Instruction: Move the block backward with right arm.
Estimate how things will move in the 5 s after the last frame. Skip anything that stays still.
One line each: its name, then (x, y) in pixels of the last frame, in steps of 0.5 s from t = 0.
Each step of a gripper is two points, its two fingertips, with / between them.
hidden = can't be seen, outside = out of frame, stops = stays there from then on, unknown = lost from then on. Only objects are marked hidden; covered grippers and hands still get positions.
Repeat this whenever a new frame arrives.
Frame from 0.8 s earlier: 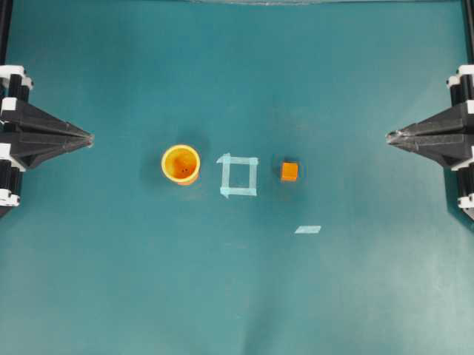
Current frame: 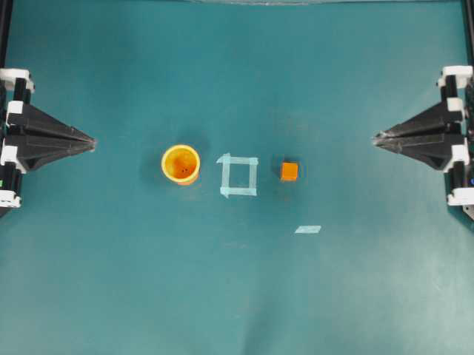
orange block: (290, 171) (290, 171) (290, 171) (290, 171) (290, 171) (290, 169) (290, 167) (291, 162) (292, 157) (291, 126) (290, 84)
robot's right gripper: (380, 154)/(378, 123) (337, 167)/(337, 117) (294, 166)/(297, 119) (285, 178)/(288, 135) (282, 191)/(285, 150) (281, 190)/(283, 152) (281, 185)/(284, 153) (281, 178)/(283, 144) (282, 174)/(285, 139) (279, 141)/(287, 108) (274, 89)/(287, 59)

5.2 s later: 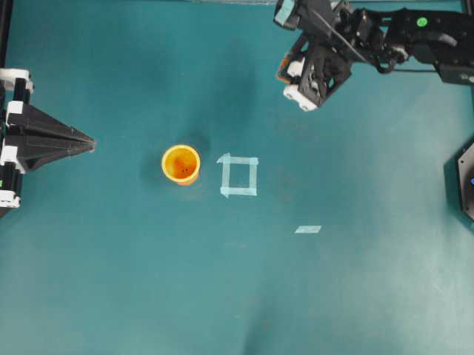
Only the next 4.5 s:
orange block: (289, 67) (293, 49) (296, 35) stops
robot's right gripper: (272, 74)/(286, 45) (279, 42)/(296, 15) (281, 37)/(299, 11) stops

